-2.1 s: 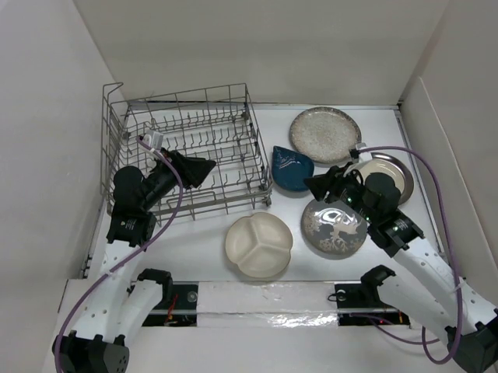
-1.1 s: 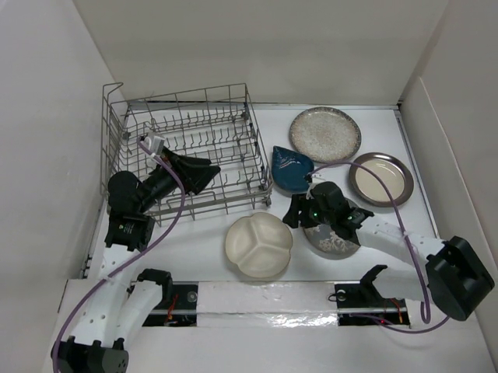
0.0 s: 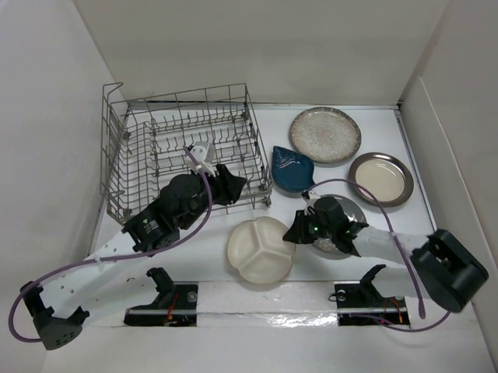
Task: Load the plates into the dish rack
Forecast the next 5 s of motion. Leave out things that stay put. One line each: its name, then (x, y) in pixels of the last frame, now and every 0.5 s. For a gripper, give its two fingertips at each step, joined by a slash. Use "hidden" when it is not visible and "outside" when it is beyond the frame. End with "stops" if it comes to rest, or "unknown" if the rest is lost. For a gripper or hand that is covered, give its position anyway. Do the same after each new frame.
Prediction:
cream divided plate: (261, 250) (268, 238) (265, 206) (265, 193) (267, 187) (262, 183) (250, 165) (242, 134) (236, 131) (240, 136) (239, 140)
robot's left gripper: (233, 176)/(245, 178) (236, 166)/(258, 174) (227, 168)/(249, 179) (224, 170)/(246, 178) (236, 176)/(243, 179) (233, 170)/(238, 172) (219, 153)/(224, 155) (207, 121)/(213, 121) (212, 113)/(218, 114) (225, 117)/(230, 118) (221, 124)/(225, 125)
robot's right gripper: (282, 238)/(284, 238) (286, 219)/(288, 218) (287, 182)/(289, 182) (288, 176)/(290, 176) (289, 170)/(290, 169) (284, 166)/(286, 165) (280, 157)/(287, 154) (295, 159)/(306, 154) (291, 176)/(301, 172) (286, 186)/(297, 180) (285, 189)/(296, 183)

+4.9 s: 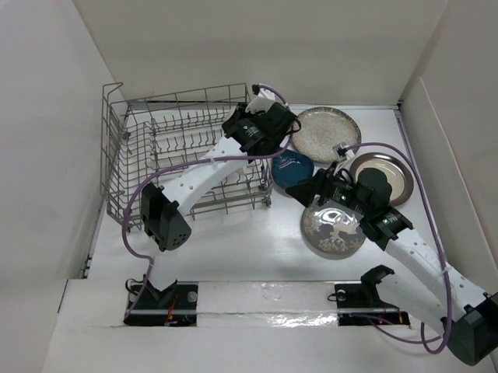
cream divided plate: (239, 139) (239, 141) (240, 151) stops
blue shell-shaped dish: (293, 169) (293, 169) (293, 169) (293, 169) (293, 169) (293, 169) (293, 169) (296, 174) (303, 158) (303, 152) (295, 157)
robot's left gripper: (223, 124)/(227, 125) (225, 127)/(229, 128) (230, 133)/(238, 135) (236, 126)/(257, 131) (206, 98)/(226, 97) (211, 148)/(222, 150) (211, 156)/(230, 161) (215, 156)/(234, 161) (228, 155)/(243, 160) (250, 155)/(267, 161) (260, 160)/(276, 166)
robot's right gripper: (285, 189)/(297, 183) (283, 191)/(294, 185) (283, 191)/(294, 186) (298, 186)/(300, 186) (316, 180)/(326, 184) (311, 173)/(321, 179) (305, 172)/(309, 175) (311, 176)/(311, 177) (323, 156)/(323, 157) (320, 156)/(320, 156) (315, 156)/(315, 156)

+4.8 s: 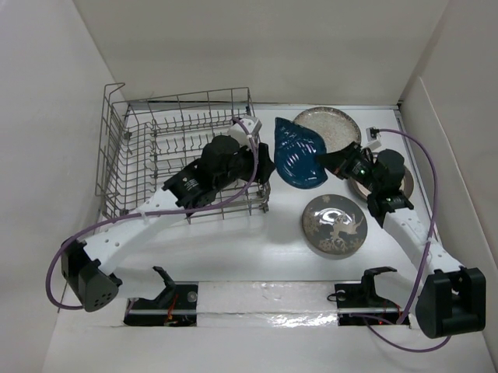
blue shell-shaped dish: (300, 154) (286, 163) (278, 164) (225, 126) (207, 138) (214, 152) (222, 162) (227, 165) stops
robot's left gripper: (258, 159)/(274, 165) (265, 158)/(280, 163) (262, 159)/(268, 160) (201, 116)/(209, 116) (182, 129)/(190, 129) (203, 139)/(210, 140) (212, 154)/(218, 155) (213, 151)/(221, 153) (224, 150)/(236, 152) (202, 127)/(213, 127) (210, 163)/(217, 164)
robot's right gripper: (315, 156)/(316, 156) (302, 162)/(303, 162) (297, 160)/(301, 161) (297, 161)/(302, 160) (296, 166)/(304, 163) (294, 171)/(304, 168) (294, 171)/(304, 169) (293, 173)/(303, 171) (292, 174)/(302, 171) (313, 173)/(313, 173) (376, 175)/(388, 193)

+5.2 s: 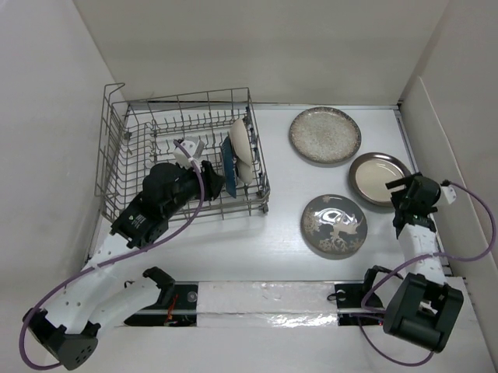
cream plate with metallic rim: (381, 180) (381, 180) (381, 179) (380, 177) (381, 177) (382, 167) (353, 144) (315, 134) (298, 131) (290, 135) (278, 148)
robot's left gripper: (215, 174)/(225, 177) (218, 175)/(228, 179) (217, 174)/(227, 178) (213, 172)/(223, 176) (213, 173)/(224, 176) (222, 176)/(235, 182) (237, 168)/(250, 174) (253, 158)/(269, 161) (255, 150)/(271, 153) (238, 151)/(255, 155) (247, 150)/(263, 153)
robot's right gripper: (394, 183)/(403, 203) (391, 190)/(395, 209) (390, 191)/(393, 204) (389, 198)/(390, 203) (397, 194)/(397, 195) (398, 183)/(398, 184) (377, 151)/(377, 152) (343, 138)/(343, 138) (323, 140)/(323, 140) (322, 140)/(322, 140) (308, 150)/(308, 150)

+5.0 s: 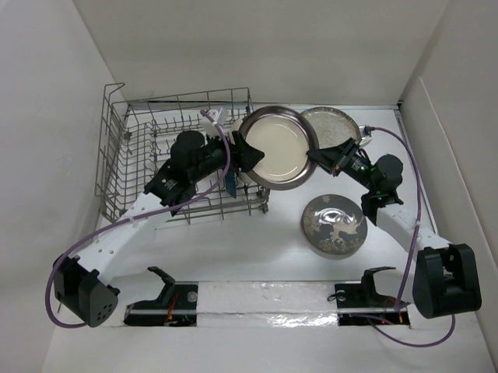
cream plate with metallic rim: (278, 148) (267, 152) (216, 131) (185, 131) (203, 147) (214, 154) stops
grey reindeer plate: (335, 225) (335, 225) (335, 225) (335, 225) (335, 225) (335, 225) (335, 225) (335, 225) (334, 225) (333, 224) (327, 217)
robot's left gripper: (247, 150)/(263, 153) (242, 150)/(247, 150) (190, 130)/(197, 129) (165, 132)/(172, 131) (186, 145)/(193, 145) (197, 149)/(203, 149) (199, 149)/(205, 149) (206, 147)/(216, 148) (209, 156)/(229, 158) (191, 135)/(222, 135) (190, 138)/(222, 138)
robot's right gripper: (308, 150)/(308, 150) (294, 155)/(294, 157) (294, 152)/(294, 156) (303, 157)/(308, 158) (303, 160)/(310, 161) (304, 159)/(311, 160) (310, 167)/(320, 172) (319, 183)/(333, 192) (321, 190)/(336, 199) (310, 207)/(324, 216) (300, 184)/(312, 195)

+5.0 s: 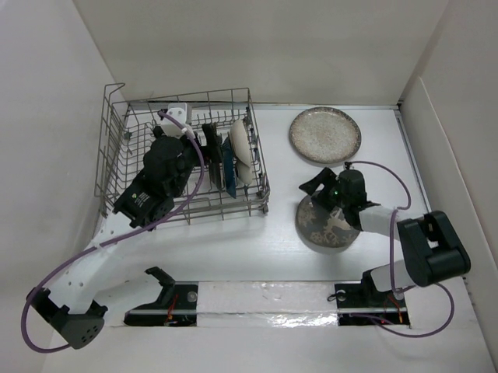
grey reindeer plate: (328, 218) (308, 200) (308, 200) (308, 200) (307, 197) (315, 179) (319, 154) (276, 147) (263, 141) (257, 143) (250, 144)
robot's left gripper: (189, 137)/(221, 136) (198, 139)/(228, 141) (211, 142)/(214, 143) (210, 141)/(215, 142) (203, 139)/(209, 140) (218, 143)/(225, 144) (231, 146)/(243, 153) (237, 148)/(256, 158) (222, 146)/(244, 152) (220, 145)/(240, 149) (232, 144)/(237, 145)
robot's right gripper: (300, 186)/(312, 196) (286, 164)/(296, 174) (330, 181)/(330, 181) (336, 206)/(343, 213) (332, 202)/(334, 205) (343, 197)/(343, 197) (358, 152)/(358, 152) (310, 140)/(310, 140) (296, 140)/(296, 140) (294, 137)/(294, 137) (281, 140)/(281, 140)

